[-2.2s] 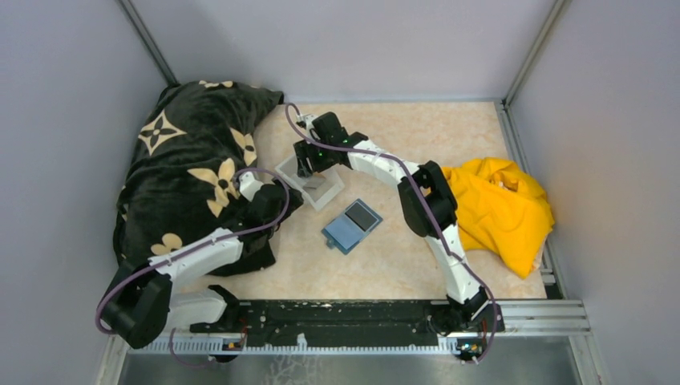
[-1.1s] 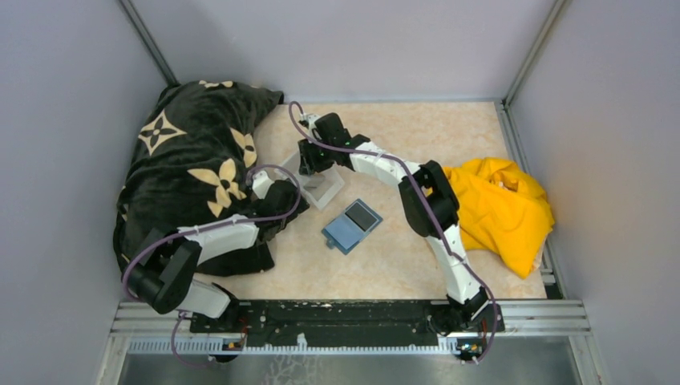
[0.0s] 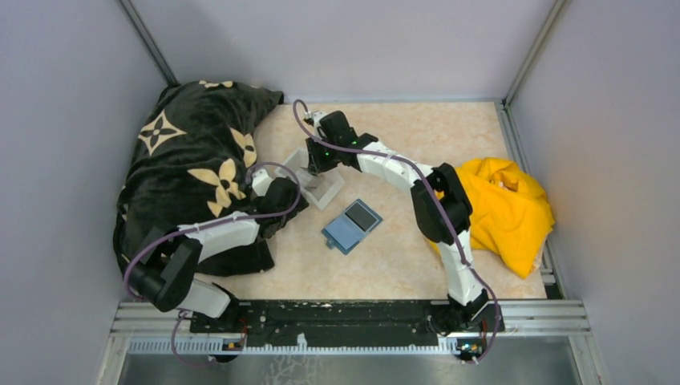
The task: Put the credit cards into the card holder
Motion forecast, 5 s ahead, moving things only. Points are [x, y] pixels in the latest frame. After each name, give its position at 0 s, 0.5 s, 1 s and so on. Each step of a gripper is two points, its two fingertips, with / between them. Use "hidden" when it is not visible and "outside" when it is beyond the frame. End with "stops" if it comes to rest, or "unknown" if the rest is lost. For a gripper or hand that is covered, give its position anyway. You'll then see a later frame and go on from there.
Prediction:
gold credit card: [318, 177] [321, 178] [324, 180] hidden hidden hidden hidden hidden hidden [337, 212] [335, 213]
robot's left gripper: [282, 213]/[302, 198] [281, 211]/[302, 196] [281, 211]/[301, 196] [281, 211]/[302, 196] [281, 211]/[302, 196] [281, 212]/[302, 197] [279, 209]/[299, 193] [274, 203]/[294, 189] [294, 201]/[312, 187] [313, 215]/[328, 196] [321, 217]/[333, 198]
robot's right gripper: [308, 170]/[312, 168] [319, 167]/[320, 166] [318, 176]/[328, 169] [314, 184]/[322, 176] [315, 184]/[323, 176] [319, 183]/[324, 179] [323, 178]/[323, 178] [330, 164]/[330, 164] [351, 201]/[351, 201] [347, 214]/[347, 214] [339, 218]/[339, 218]

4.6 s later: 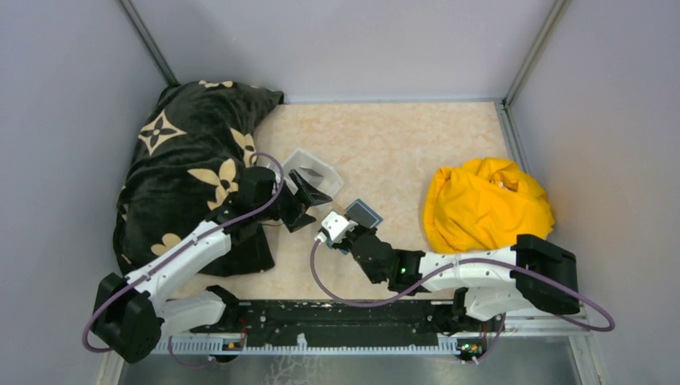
gold credit card: [337, 212] [335, 213] [333, 215] [331, 213] [326, 199] [330, 197] [335, 196] stops
robot's left gripper: [316, 217]/[330, 199] [323, 217]/[334, 199] [330, 215]/[332, 211] [332, 212]/[332, 212] [328, 198]/[328, 198] [331, 195]/[331, 195] [337, 195]/[337, 195] stops
robot's right gripper: [345, 214]/[345, 214] [338, 219]/[338, 219] [334, 219]/[334, 219] [336, 223]/[340, 218] [347, 207]/[358, 202] [359, 188]/[367, 187] [344, 197]/[349, 197] [345, 196]/[349, 196] [347, 199]/[351, 199] [344, 202]/[347, 202] [341, 203]/[343, 204]

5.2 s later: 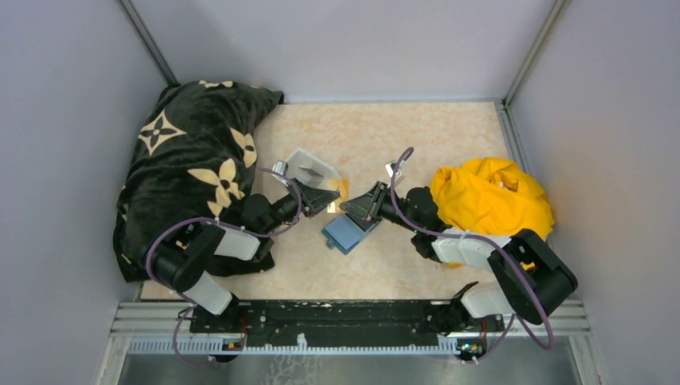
gold credit card: [338, 196] [344, 197] [351, 201] [356, 212] [357, 215] [359, 213] [358, 216] stops
robot's left gripper: [339, 194]/[339, 193] [332, 192]/[333, 189] [325, 216]/[329, 213] [334, 240]/[335, 240] [337, 250]/[337, 250] [335, 254]/[335, 254] [338, 250]/[338, 250] [335, 246]/[335, 246] stops
robot's right gripper: [341, 203]/[341, 203] [348, 200]/[348, 200] [356, 211]/[356, 211] [361, 221]/[361, 221] [362, 223]/[362, 223] [362, 219]/[362, 219] [362, 220]/[362, 220] [361, 225]/[361, 225] stops

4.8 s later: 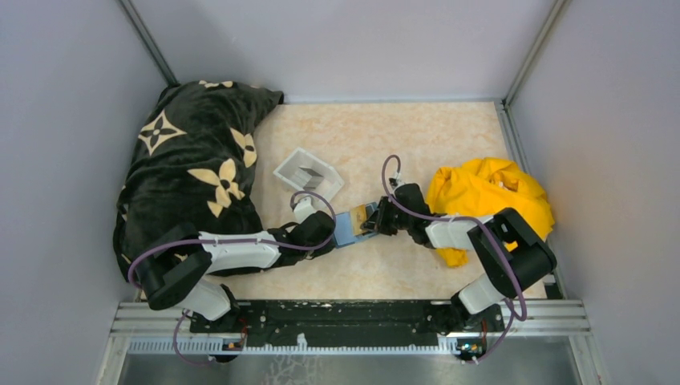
blue card holder: [357, 223] [358, 223] [359, 224] [361, 225] [366, 225] [369, 226] [372, 229] [378, 228] stops
robot's left gripper: [333, 242]/[333, 242] [333, 241]/[333, 241] [333, 240]/[333, 240] [333, 239]/[333, 239] [334, 236]/[334, 236] [335, 236]/[335, 236] [334, 237]/[334, 237] [334, 239]/[334, 239] [344, 241]/[344, 241] [363, 238]/[363, 238] [357, 235]/[357, 235]
robot's right gripper: [362, 226]/[362, 226] [362, 230]/[362, 230] [363, 231]/[363, 231] [360, 232]/[360, 232] [358, 231]/[368, 231] [360, 233]/[372, 231] [365, 235]/[378, 232] [368, 235]/[386, 230] [367, 234]/[385, 229] stops

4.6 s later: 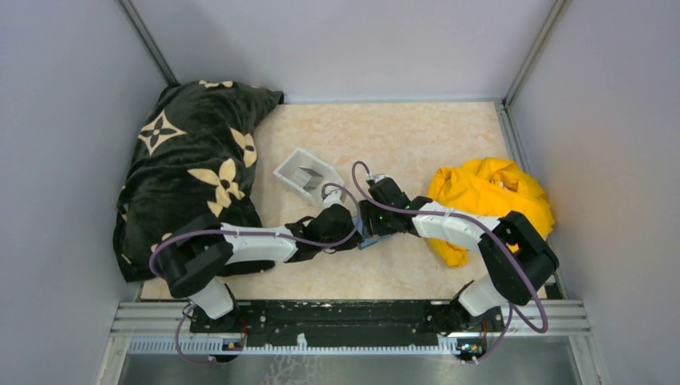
robot's left gripper: [363, 239]/[363, 239] [356, 233]/[356, 233] [353, 231]/[353, 231] [353, 230]/[353, 230] [353, 231]/[353, 231] [345, 234]/[345, 234] stops
robot's right gripper: [364, 232]/[382, 228] [363, 232]/[380, 228] [363, 232]/[380, 228] [360, 228]/[378, 224] [357, 227]/[374, 223] [356, 227]/[373, 223] [352, 228]/[371, 223] stops

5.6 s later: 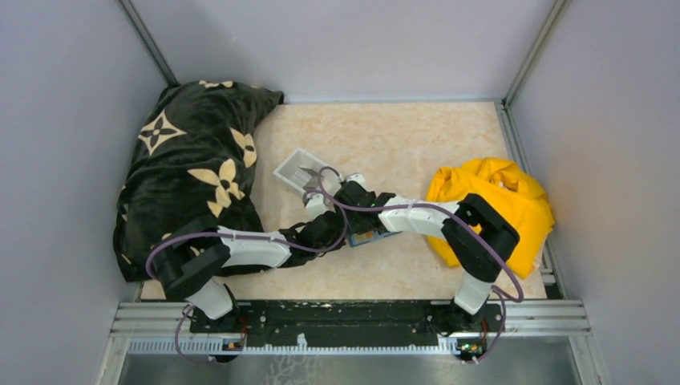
robot's left gripper: [344, 235]/[344, 235] [340, 232]/[340, 232] [337, 233]/[339, 233] [334, 236]/[338, 235] [335, 233]/[340, 231] [320, 190]/[337, 185] [286, 186]/[307, 178] [281, 203]/[301, 194] stops
robot's right gripper: [348, 230]/[368, 223] [348, 221]/[370, 215] [372, 218]/[395, 215] [375, 223]/[399, 220] [376, 223]/[399, 220] [355, 190]/[378, 185] [315, 163]/[333, 154] [296, 172]/[311, 162] [295, 177]/[309, 169] [297, 170]/[311, 164] [296, 175]/[306, 171]

